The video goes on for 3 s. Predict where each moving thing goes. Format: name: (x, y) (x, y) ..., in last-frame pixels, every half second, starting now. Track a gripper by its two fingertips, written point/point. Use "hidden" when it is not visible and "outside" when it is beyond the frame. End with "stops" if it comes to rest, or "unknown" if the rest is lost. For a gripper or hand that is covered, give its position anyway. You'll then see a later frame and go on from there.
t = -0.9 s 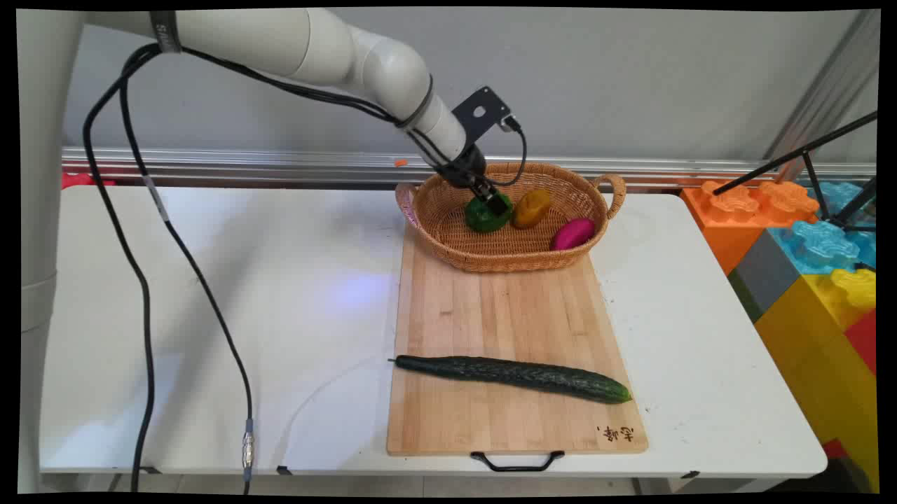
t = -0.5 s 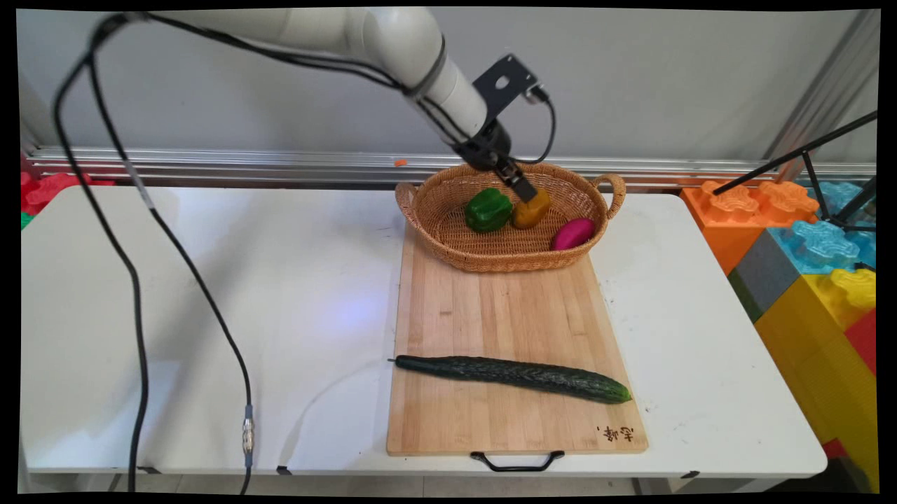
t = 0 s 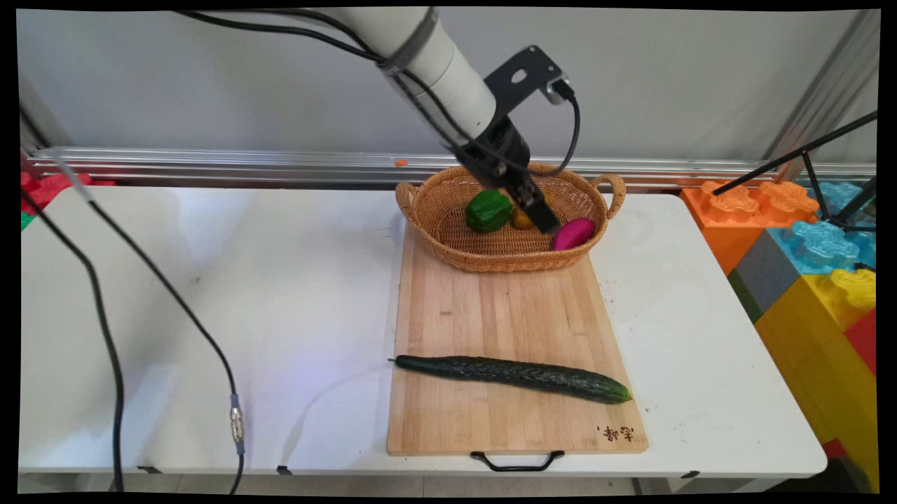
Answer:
long green cucumber: (514, 375) (514, 375) (514, 375) (514, 374) (524, 338) (543, 274) (561, 210)
black robot gripper: (552, 231)/(541, 209) (515, 315)/(520, 299) (492, 363)/(495, 340) (486, 384)/(487, 360) (499, 351)/(500, 331) (521, 286)/(519, 268) (542, 220)/(538, 206)

